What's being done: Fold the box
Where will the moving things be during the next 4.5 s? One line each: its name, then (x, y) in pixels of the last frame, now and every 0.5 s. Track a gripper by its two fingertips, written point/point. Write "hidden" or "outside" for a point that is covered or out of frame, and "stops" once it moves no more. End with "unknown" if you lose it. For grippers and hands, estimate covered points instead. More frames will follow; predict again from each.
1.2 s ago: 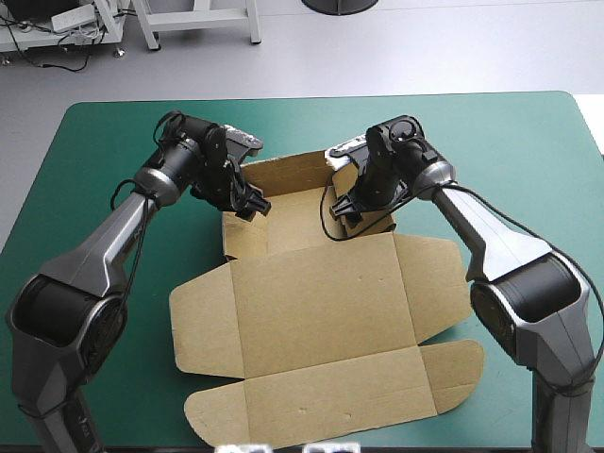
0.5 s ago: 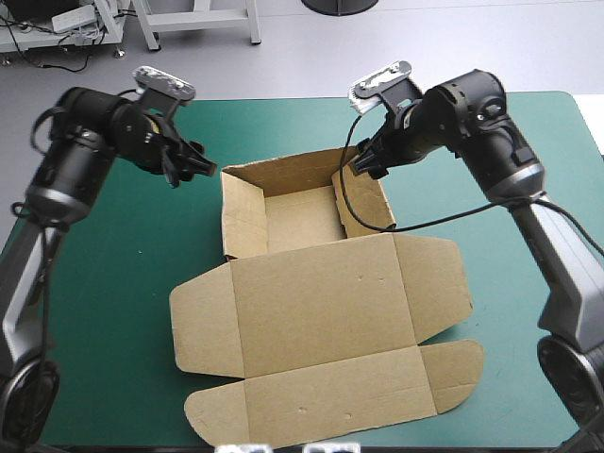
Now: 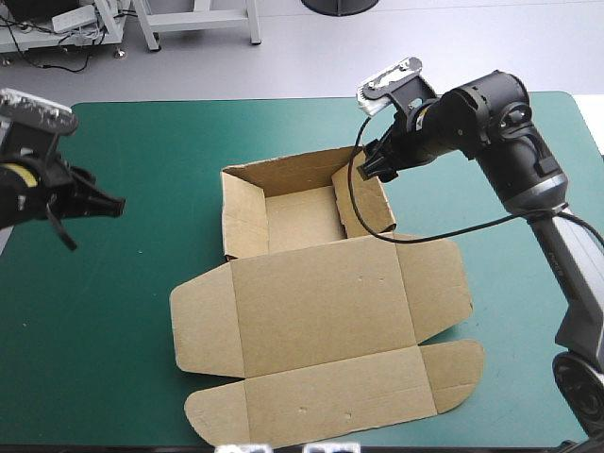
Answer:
brown cardboard box: (323, 300) (323, 300) (331, 301) (338, 302) (365, 299) (423, 287) (482, 275) (505, 271) stops
left gripper: (109, 204)/(96, 206) (106, 321)/(97, 318) (105, 328)/(96, 325) (104, 334)/(96, 331) (104, 337)/(95, 335) (103, 339)/(94, 336) (102, 340)/(94, 337) (103, 341)/(94, 338) (109, 338)/(100, 335) (115, 330)/(107, 327)
right gripper: (374, 176)/(389, 179) (361, 195)/(380, 197) (363, 198)/(378, 198) (366, 201)/(376, 199) (394, 199)/(402, 196) (466, 190)/(478, 188) (539, 180)/(553, 180) (563, 130)/(579, 130) (531, 109)/(546, 108) (494, 186)/(506, 177)

